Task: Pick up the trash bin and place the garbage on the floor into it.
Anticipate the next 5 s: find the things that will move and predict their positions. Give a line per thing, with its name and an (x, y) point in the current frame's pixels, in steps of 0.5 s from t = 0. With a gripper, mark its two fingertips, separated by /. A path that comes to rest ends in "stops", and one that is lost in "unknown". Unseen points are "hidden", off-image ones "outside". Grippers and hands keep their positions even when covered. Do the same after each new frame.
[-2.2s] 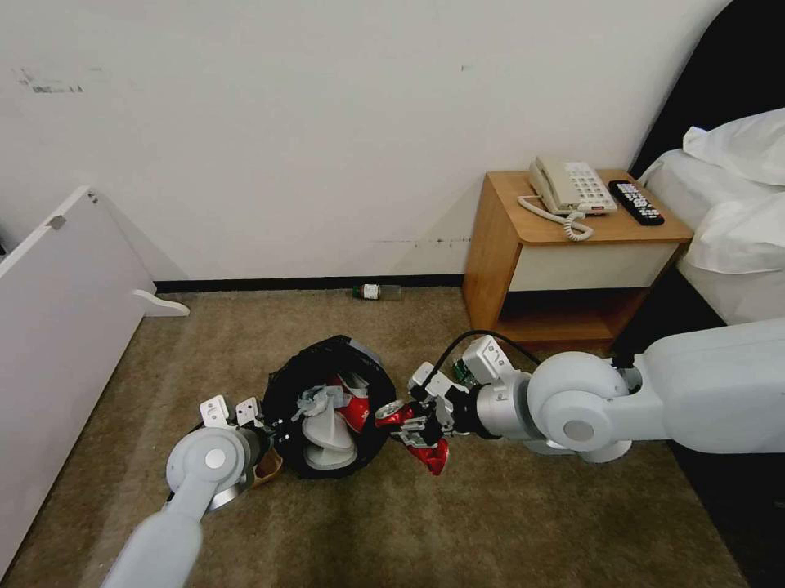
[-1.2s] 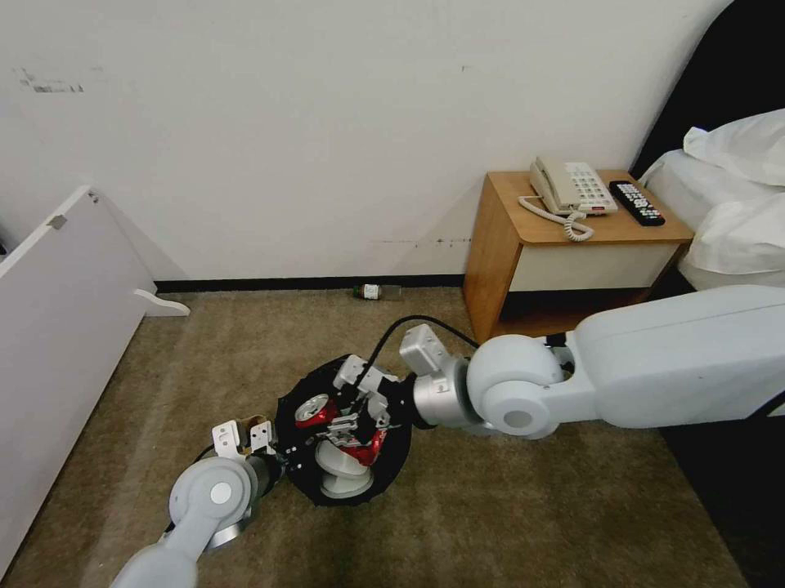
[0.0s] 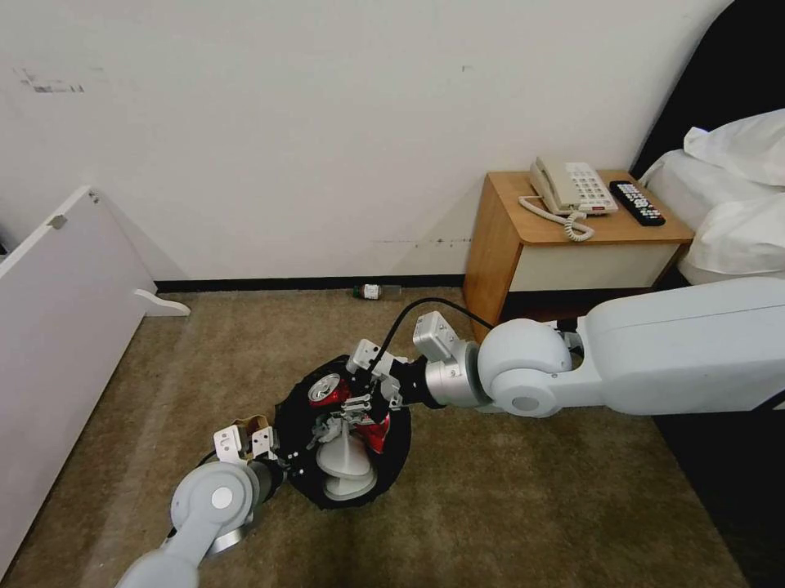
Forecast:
white trash bin with black liner: (342, 432) (351, 436) (352, 437) (350, 435) (344, 433) (339, 431) (327, 426) (306, 417) (281, 409) (252, 408) (251, 414)
crushed red soda can: (350, 410) (355, 413) (352, 414) (329, 435) (322, 432) (316, 429) (303, 424) (281, 414) (256, 407) (227, 410) (225, 416)
robot's left gripper: (303, 466)/(304, 466) (309, 466)/(309, 466) (309, 463)/(310, 463) (307, 461)/(307, 461) (306, 459)/(307, 459) (301, 456)/(301, 456) (287, 452)/(287, 452) (256, 440)/(256, 440) (231, 435)/(231, 435) (194, 439)/(195, 439) (193, 446)/(193, 446)
robot's right gripper: (333, 385)/(323, 407) (337, 386)/(328, 408) (337, 388)/(327, 411) (342, 386)/(325, 426) (343, 386)/(326, 425) (336, 372)/(315, 416) (339, 340)/(307, 395) (382, 304)/(346, 353) (435, 295)/(401, 346) (508, 311)/(471, 367) (574, 314)/(524, 357)

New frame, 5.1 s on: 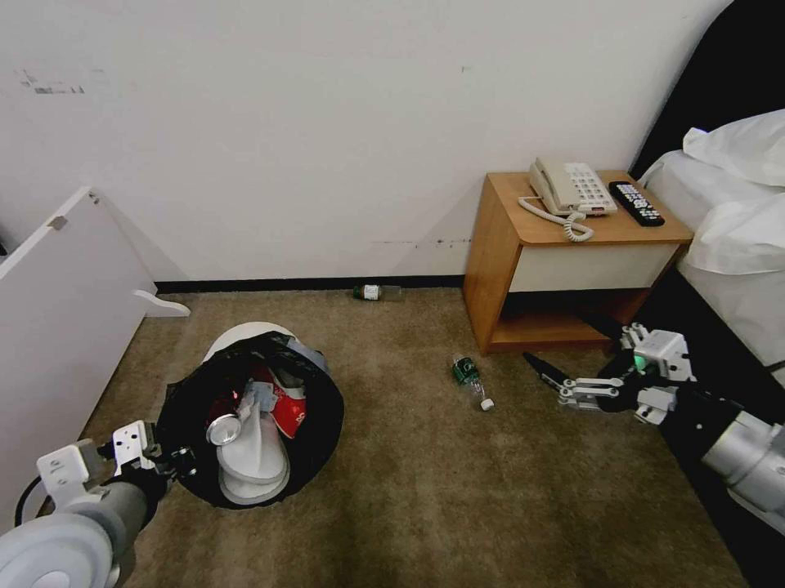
white trash bin with black liner: (250, 415) (268, 408) (278, 405) (281, 405) (281, 404) (282, 403) (285, 404) (288, 405) stops
crushed red soda can: (224, 418) (242, 412) (252, 410) (254, 410) (255, 409) (256, 407) (259, 409) stops
robot's left gripper: (195, 444)/(196, 444) (216, 433)/(216, 433) (225, 434)/(225, 434) (224, 430)/(224, 430) (225, 431)/(225, 431) (226, 429)/(226, 429) (228, 429)/(228, 429) stops
robot's right gripper: (583, 314)/(531, 356) (598, 322)/(543, 365) (603, 323)/(548, 369) (603, 327)/(548, 375) (603, 329)/(549, 375) (602, 331)/(549, 376) (601, 335)/(547, 381) (599, 337)/(544, 385) stops

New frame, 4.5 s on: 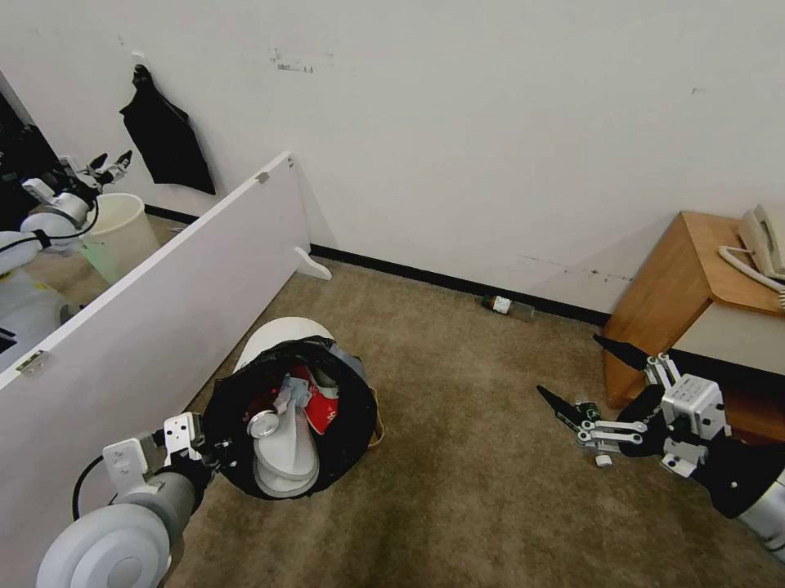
brown paper bag: (362, 415) (362, 415) (362, 415) (373, 415) (398, 414) (415, 414) (415, 414) (420, 415) (424, 415) stops
robot's right gripper: (600, 341)/(544, 391) (603, 339)/(546, 389) (604, 340)/(547, 390) (575, 351)/(526, 408) (557, 353)/(515, 411) (558, 341)/(515, 396) (560, 339)/(517, 392) (561, 339)/(518, 392) (562, 340)/(520, 392) (560, 344)/(519, 397) (559, 346)/(518, 399)

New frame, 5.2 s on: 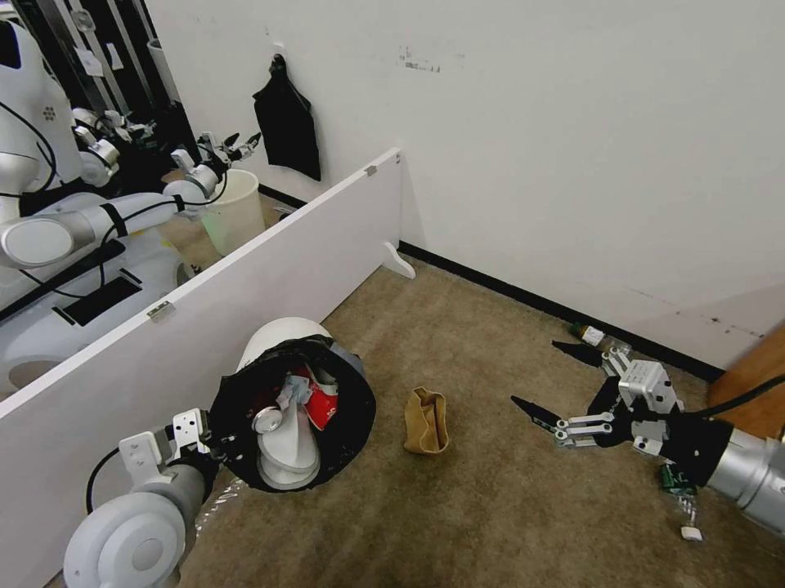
white trash bin with black liner: (292, 405) (292, 405) (292, 405) (292, 405) (295, 404) (296, 406) (298, 408) (312, 414) (311, 410) stops
crushed red soda can: (267, 409) (267, 409) (266, 409) (268, 409) (270, 409) (270, 411) (272, 414) (287, 420) (287, 417) stops
brown paper bag: (427, 421) (427, 421) (427, 421) (428, 436) (430, 454) (433, 472) stops
robot's left gripper: (237, 429)/(237, 429) (236, 430)/(236, 430) (236, 429)/(236, 429) (237, 429)/(237, 429) (239, 429)/(239, 429) (239, 429)/(240, 429) (241, 431)/(241, 431) (255, 436)/(255, 436) (258, 433)/(259, 433) (248, 431)/(248, 431) (249, 431)/(249, 431)
robot's right gripper: (559, 346)/(518, 400) (558, 348)/(518, 402) (557, 349)/(518, 405) (558, 350)/(518, 405) (561, 348)/(521, 401) (561, 348)/(521, 401) (556, 359)/(516, 408) (530, 384)/(494, 419) (477, 419)/(441, 451) (439, 450)/(398, 470) (445, 441)/(403, 456)

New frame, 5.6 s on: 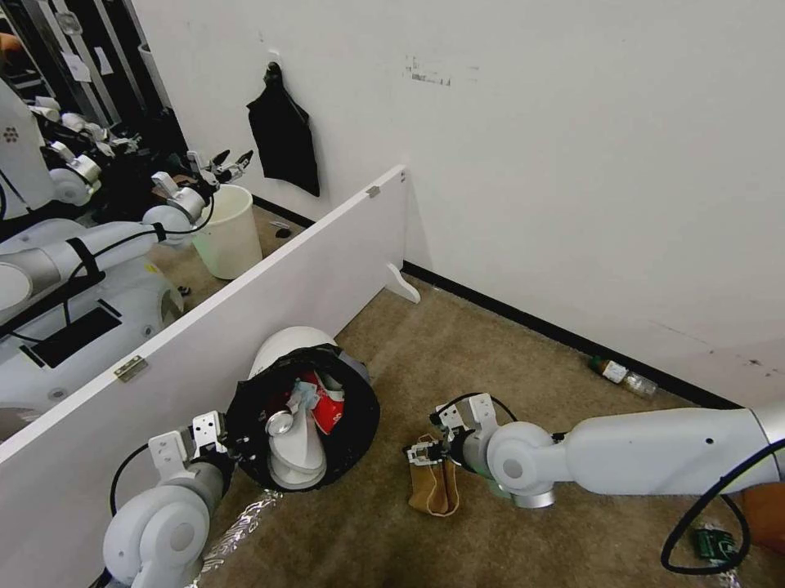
white trash bin with black liner: (302, 409) (300, 410) (298, 412) (294, 415) (294, 415) (291, 419) stops
robot's left gripper: (248, 432)/(248, 432) (245, 434)/(245, 433) (244, 434)/(245, 434) (238, 437)/(238, 437) stops
robot's right gripper: (446, 436)/(405, 448) (446, 449)/(404, 460) (456, 447)/(416, 458) (462, 441)/(424, 453) (484, 438)/(446, 450) (474, 435)/(437, 449) (470, 446)/(434, 461) (462, 445)/(426, 461) (457, 443)/(422, 460) (455, 443)/(421, 460) (467, 441)/(433, 459)

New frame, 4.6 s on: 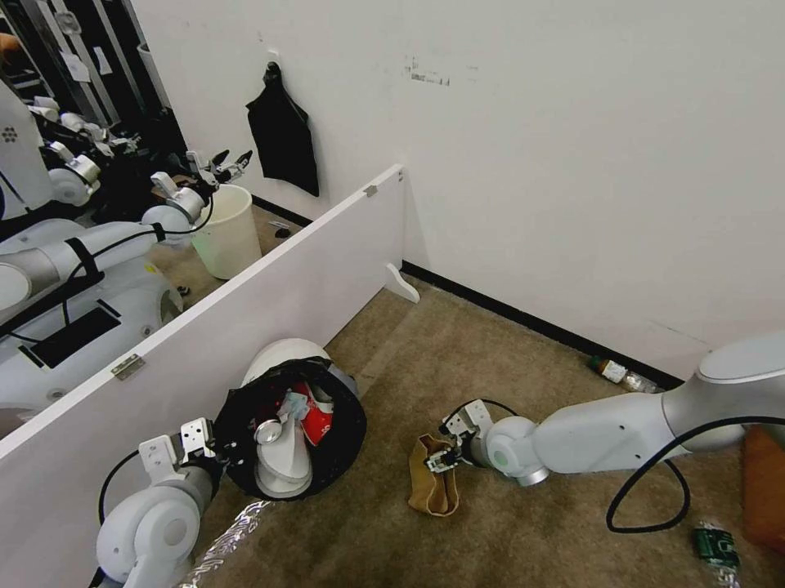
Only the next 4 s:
white trash bin with black liner: (290, 420) (290, 422) (291, 423) (291, 423) (292, 423) (293, 423) (293, 423) (299, 420) (307, 416)
crushed red soda can: (267, 423) (268, 424) (270, 425) (271, 425) (271, 425) (271, 425) (271, 425) (276, 421) (285, 417)
brown paper bag: (434, 477) (435, 473) (433, 472) (432, 472) (430, 471) (429, 465) (428, 459) (432, 462) (441, 455)
robot's left gripper: (235, 438)/(235, 438) (235, 440)/(235, 440) (236, 441)/(237, 441) (240, 441)/(241, 441) (239, 441)/(239, 441) (239, 443)/(239, 442) (239, 441)/(239, 441) (245, 438)/(245, 438) (256, 434)/(256, 434)
robot's right gripper: (454, 443)/(420, 461) (472, 440)/(438, 457) (465, 436)/(432, 455) (454, 436)/(422, 455) (447, 440)/(425, 455) (437, 441)/(431, 444) (435, 437)/(435, 437) (439, 440)/(439, 440) (448, 431)/(448, 431)

